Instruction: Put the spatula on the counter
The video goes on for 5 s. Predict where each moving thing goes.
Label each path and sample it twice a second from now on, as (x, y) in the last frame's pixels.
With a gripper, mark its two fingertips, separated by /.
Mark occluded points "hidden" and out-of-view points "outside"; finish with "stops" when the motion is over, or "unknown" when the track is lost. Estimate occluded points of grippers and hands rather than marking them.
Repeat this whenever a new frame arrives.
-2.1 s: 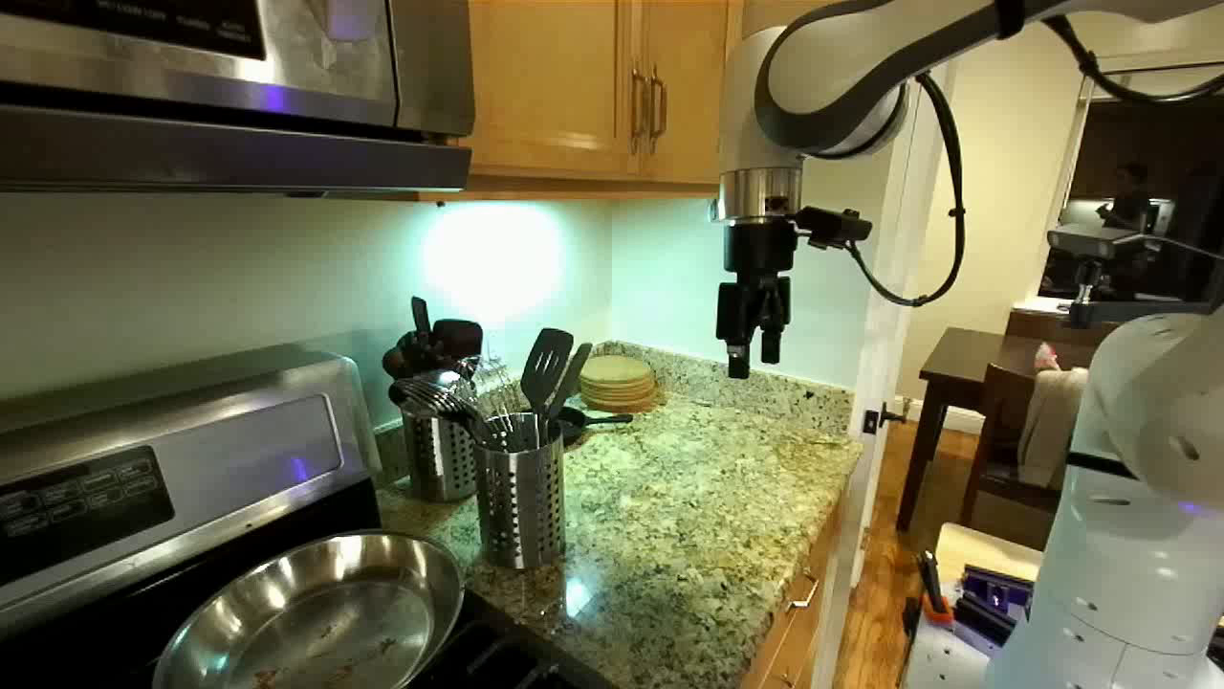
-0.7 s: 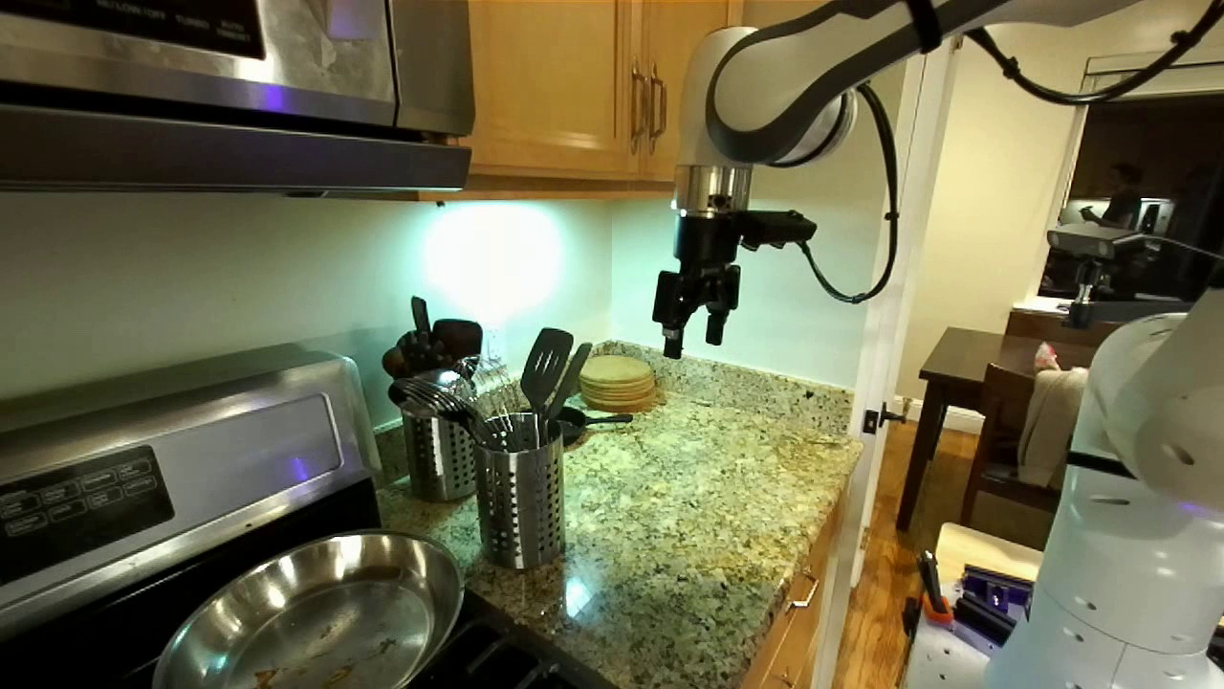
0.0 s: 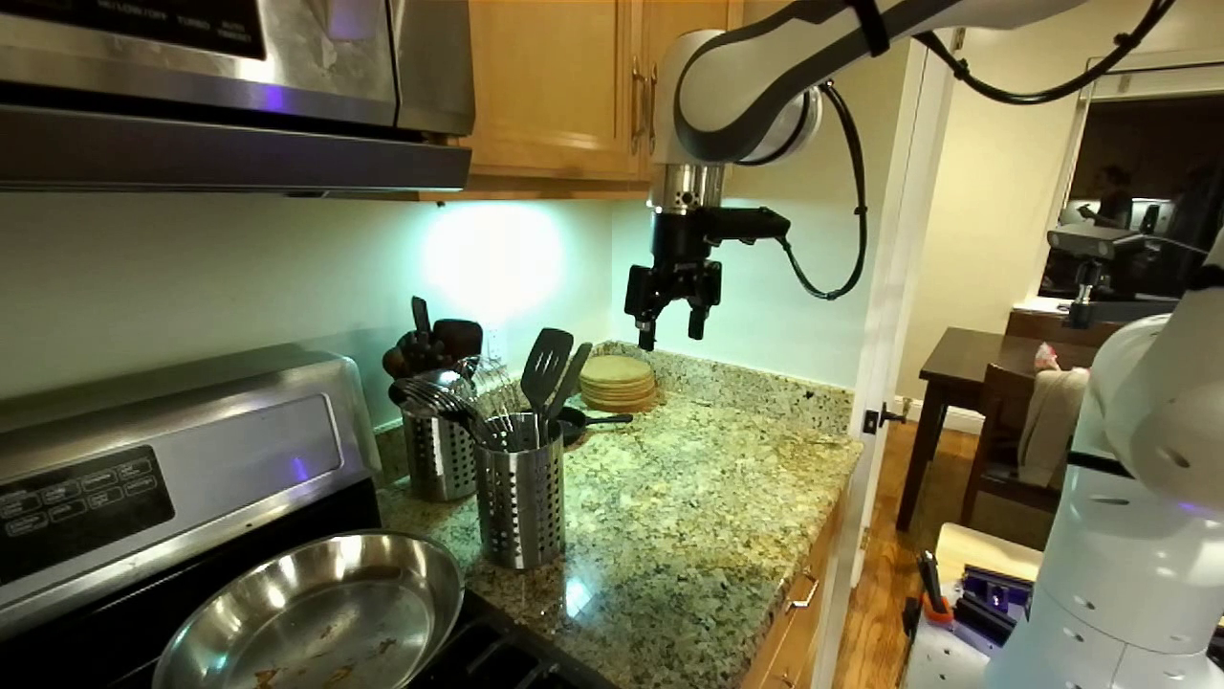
gripper: (693, 337)/(649, 347) (686, 337)/(630, 340) (642, 347)/(579, 335) (621, 358)/(560, 341) (628, 360)/(567, 344) (623, 360)/(563, 342) (627, 359)/(568, 342) (636, 367)/(580, 349) (617, 380)/(571, 361) (598, 377)/(578, 368) (590, 375)/(586, 373)

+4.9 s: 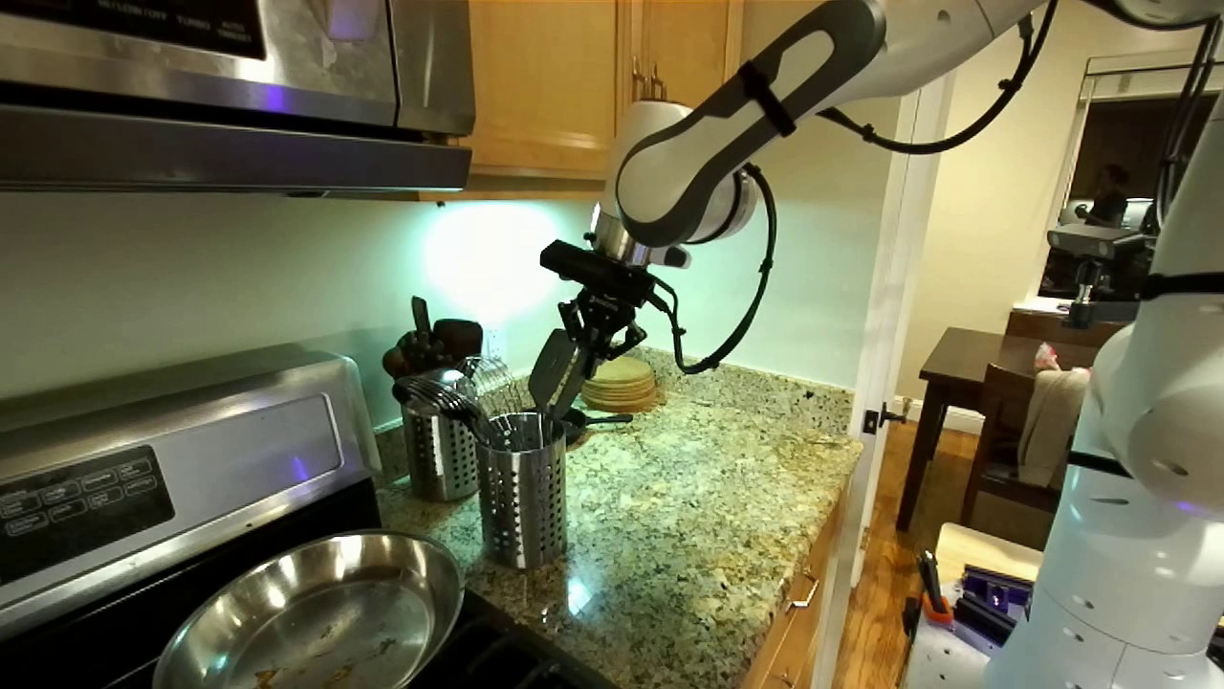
gripper: (589, 374)/(586, 373) (583, 373)/(577, 371) (573, 358)/(567, 355) (567, 327)/(562, 324) (588, 332)/(560, 320) (622, 338)/(570, 315) (623, 355)/(575, 335) (613, 368)/(580, 355) (605, 364)/(568, 348) (581, 368)/(555, 357) (554, 364)/(551, 363)

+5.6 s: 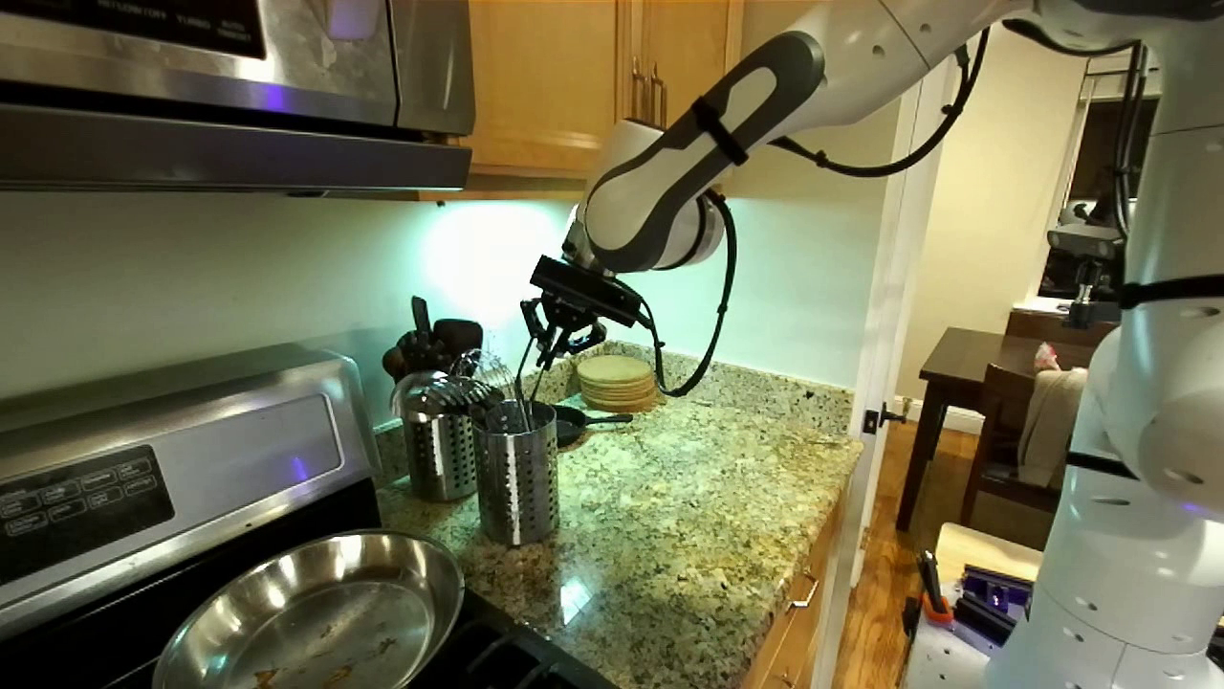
gripper: (547, 365)/(543, 363) (535, 375)/(529, 373) (544, 384)/(539, 382) (559, 380)/(527, 368) (575, 381)/(517, 360) (579, 404)/(520, 385) (586, 425)/(527, 410) (580, 440)/(536, 430) (557, 440)/(543, 437) (552, 441)/(547, 440) (553, 447)/(549, 446)

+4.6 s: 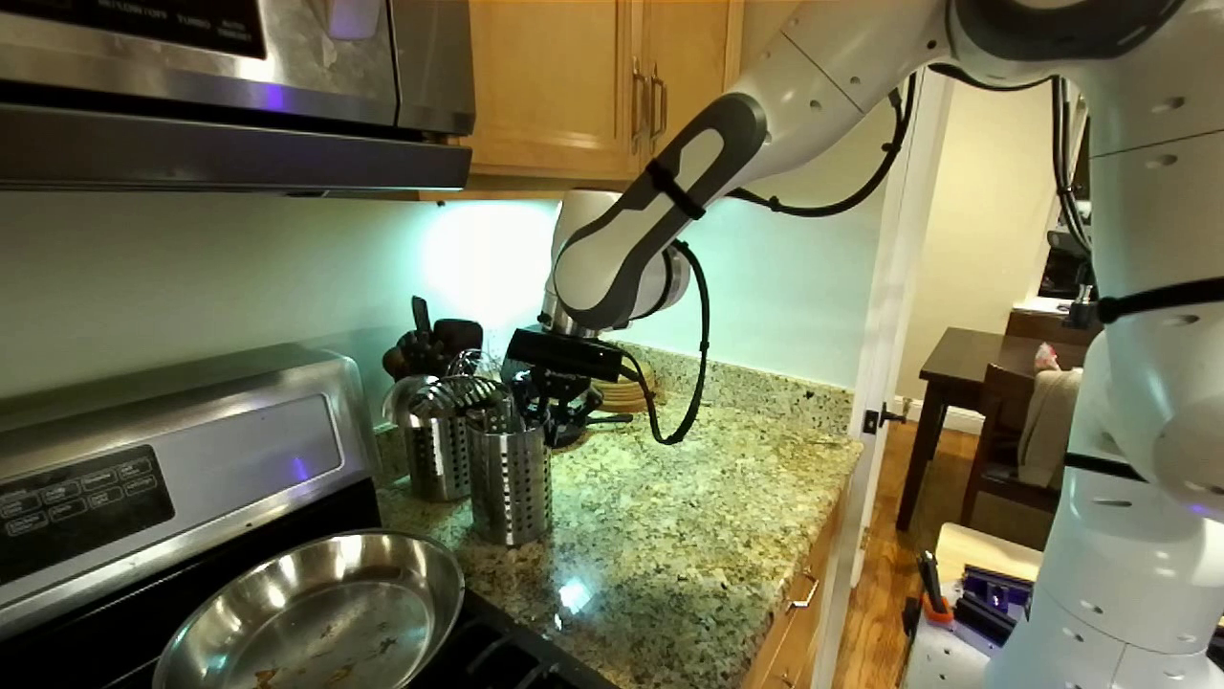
perforated steel utensil holder: (509, 475) (513, 479) (539, 492) (562, 501) (581, 509) (601, 516) stops
black slotted spatula: (513, 408) (519, 411) (543, 420) (563, 426) (580, 431) (598, 436) stops
gripper: (552, 441)/(547, 440) (555, 449)/(550, 448) (578, 475)/(573, 474) (630, 495)/(624, 494) (669, 503)/(638, 497) (678, 469)/(618, 454) (675, 435)/(614, 416) (671, 402)/(611, 380) (675, 377)/(619, 354) (686, 354)/(634, 330) (676, 348)/(625, 324)

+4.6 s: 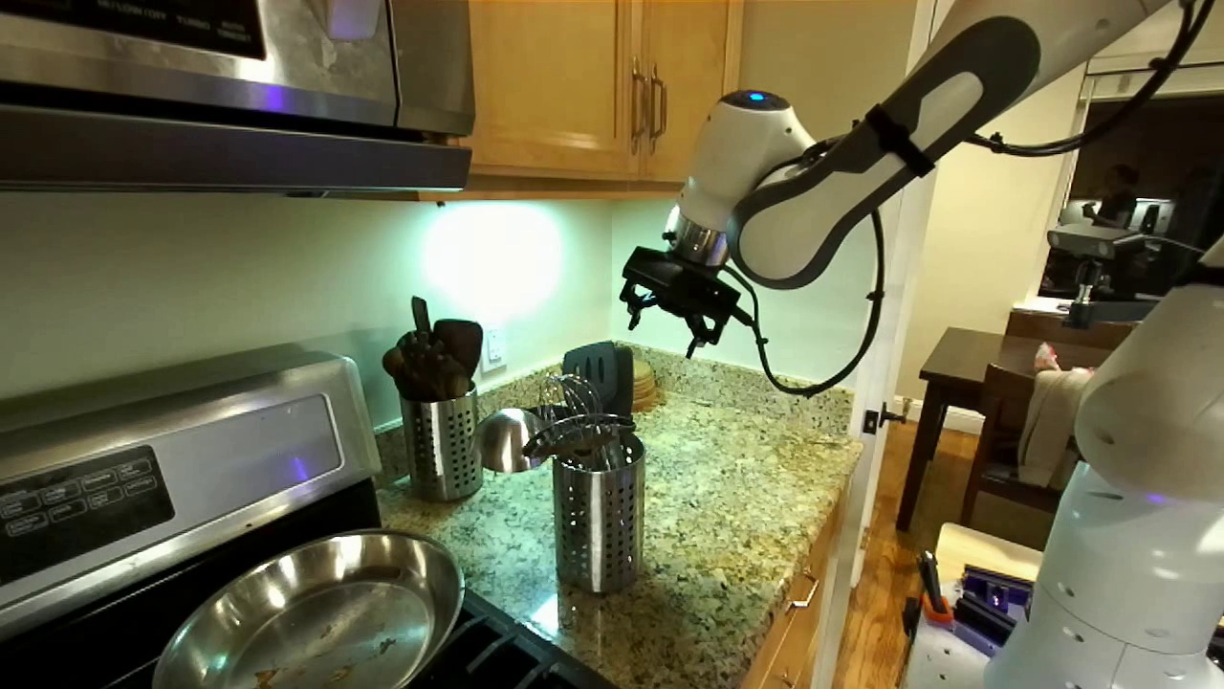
perforated steel utensil holder: (599, 513) (599, 513) (599, 513) (599, 513) (599, 513) (599, 513) (599, 513) (592, 527) (589, 536) stops
gripper: (686, 351)/(635, 326) (675, 348)/(623, 324) (675, 349)/(623, 325) (674, 340)/(624, 315) (665, 348)/(616, 325) (658, 362)/(609, 344) (660, 363)/(611, 345) (649, 368)/(599, 350) (642, 370)/(593, 354) (675, 358)/(629, 345) (692, 365)/(644, 352)

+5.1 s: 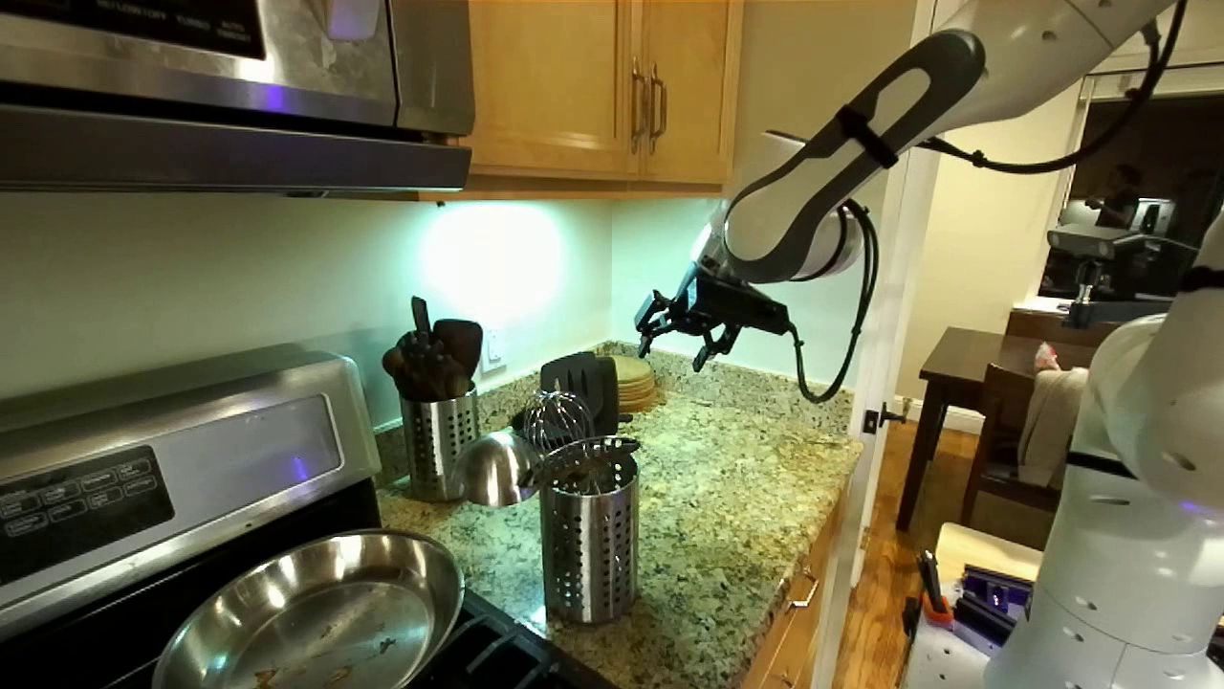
gripper: (694, 366)/(644, 354) (715, 343)/(664, 342) (720, 309)/(670, 311) (719, 312)/(669, 315) (679, 320)/(634, 327) (642, 327)/(603, 336) (630, 334)/(597, 345) (623, 332)/(596, 346) (609, 335)/(586, 347) (595, 339)/(574, 350) (583, 353)/(563, 363)

